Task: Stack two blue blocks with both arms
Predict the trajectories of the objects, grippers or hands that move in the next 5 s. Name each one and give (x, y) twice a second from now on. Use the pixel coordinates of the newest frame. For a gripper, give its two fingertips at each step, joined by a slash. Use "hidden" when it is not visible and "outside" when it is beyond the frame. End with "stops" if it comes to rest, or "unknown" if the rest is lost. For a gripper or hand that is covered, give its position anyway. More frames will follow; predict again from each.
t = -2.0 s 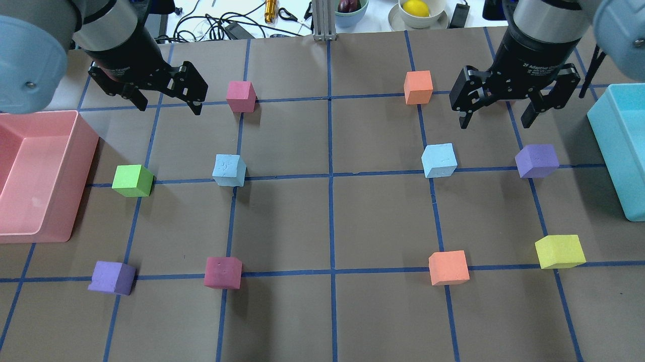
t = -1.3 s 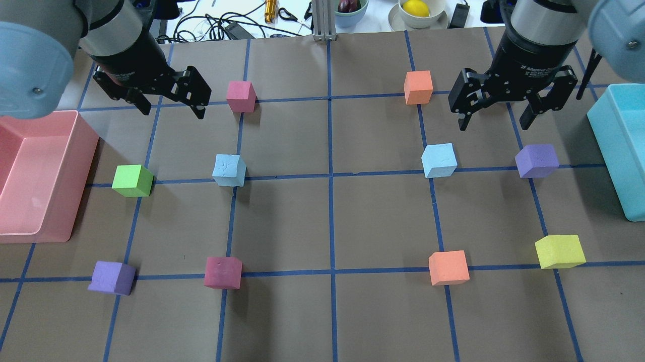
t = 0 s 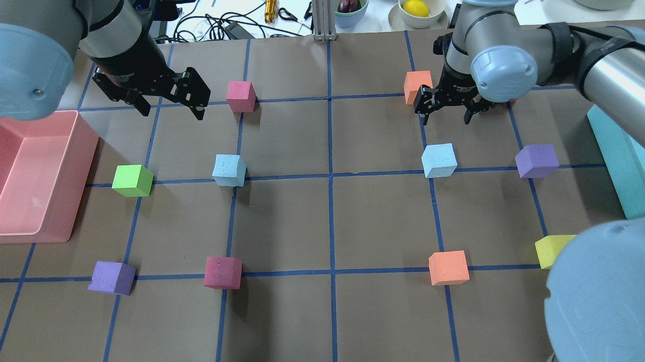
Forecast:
light blue block: (439, 161) (439, 161) (439, 161) (420, 140) (371, 122) (345, 133) (332, 144) stops
robot's left gripper: (151, 113)/(201, 115) (152, 112)/(201, 115) (152, 113)/(202, 116) (152, 113)/(202, 116) (152, 112)/(201, 115) (152, 113)/(202, 116) (151, 112)/(201, 115) (151, 114)/(200, 117) (169, 123)/(214, 125) (197, 153)/(234, 155) (210, 167)/(243, 169)
robot's right gripper: (427, 121)/(465, 120) (422, 145)/(458, 144) (426, 154)/(452, 153) (414, 135)/(436, 136) (361, 113)/(383, 116) (336, 126)/(355, 127) (324, 138)/(343, 139) (320, 133)/(355, 133) (363, 105)/(402, 106) (402, 90)/(445, 89) (434, 81)/(482, 78)

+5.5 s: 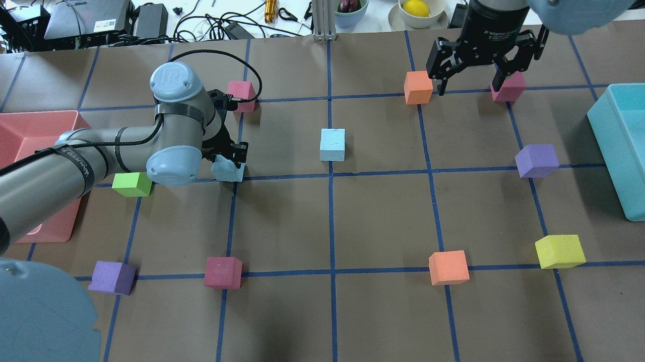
light blue block: (229, 167) (256, 134) (294, 122) (325, 126) (330, 130) stops
robot's left gripper: (220, 163)/(239, 165) (237, 128)/(258, 127) (289, 116)/(309, 114) (315, 123)/(334, 121) (321, 126)/(340, 124) (322, 130)/(341, 129) (315, 131)/(346, 128) (289, 110)/(327, 107) (204, 94)/(247, 93) (144, 102)/(194, 104) (139, 107)/(191, 110)
robot's right gripper: (442, 91)/(493, 88) (443, 104)/(494, 100) (443, 104)/(494, 99) (442, 103)/(492, 99) (441, 99)/(493, 95) (451, 103)/(505, 99) (454, 109)/(510, 106) (455, 111)/(510, 108) (450, 112)/(505, 110) stops

